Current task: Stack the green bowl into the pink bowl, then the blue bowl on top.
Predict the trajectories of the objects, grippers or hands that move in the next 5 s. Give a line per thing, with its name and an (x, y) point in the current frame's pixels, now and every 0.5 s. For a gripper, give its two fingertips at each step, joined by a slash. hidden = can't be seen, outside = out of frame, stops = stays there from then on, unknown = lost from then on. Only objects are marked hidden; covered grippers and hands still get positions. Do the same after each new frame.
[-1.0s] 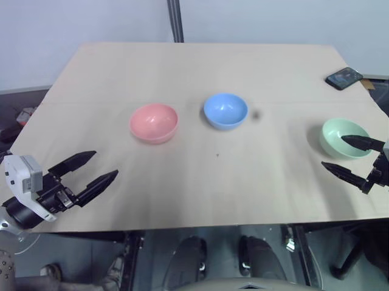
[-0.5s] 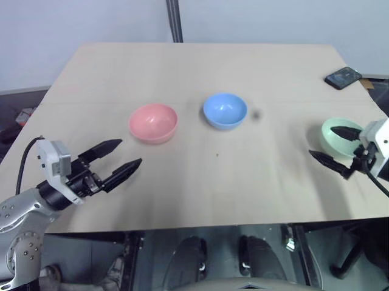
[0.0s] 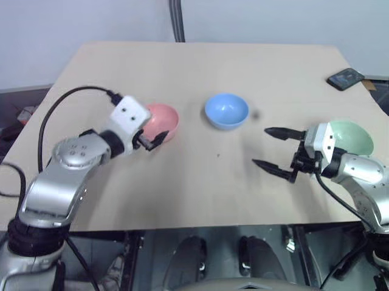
pink bowl: (154, 124) (161, 128) (193, 147) (210, 152) (210, 152) (210, 152) (209, 152) (209, 152) (207, 152) (203, 153) (202, 153)
green bowl: (348, 141) (348, 139) (347, 139) (347, 139) (348, 139) (346, 133) (311, 133) (254, 142) (207, 149) (204, 150) (202, 150)
blue bowl: (226, 111) (226, 111) (226, 111) (226, 111) (226, 111) (226, 111) (225, 111) (224, 111) (221, 111) (217, 112) (221, 89)
left gripper: (143, 123)/(168, 131) (164, 141)/(176, 150) (199, 164)/(202, 170) (212, 161)/(213, 180) (199, 136)/(208, 162) (195, 132)/(207, 161) (185, 133)/(199, 161) (171, 138)/(186, 162) (159, 140)/(176, 162) (151, 147)/(170, 169) (146, 142)/(167, 164)
right gripper: (264, 130)/(252, 159) (262, 130)/(249, 161) (269, 133)/(254, 161) (281, 134)/(264, 158) (323, 133)/(297, 143) (329, 133)/(318, 137) (303, 122)/(296, 133) (261, 109)/(255, 132) (235, 98)/(232, 129) (221, 116)/(225, 132) (222, 112)/(221, 116)

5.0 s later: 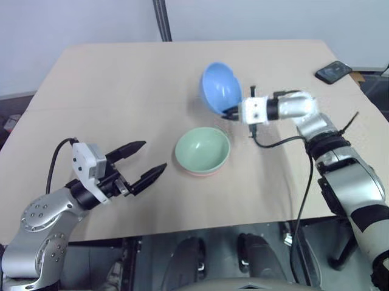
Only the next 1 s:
blue bowl: (221, 89) (213, 121) (206, 146)
left gripper: (146, 142)/(167, 164) (151, 142)/(171, 164) (156, 143)/(174, 167)
right gripper: (222, 112)/(221, 116) (230, 113)/(227, 135) (252, 122)/(244, 153)

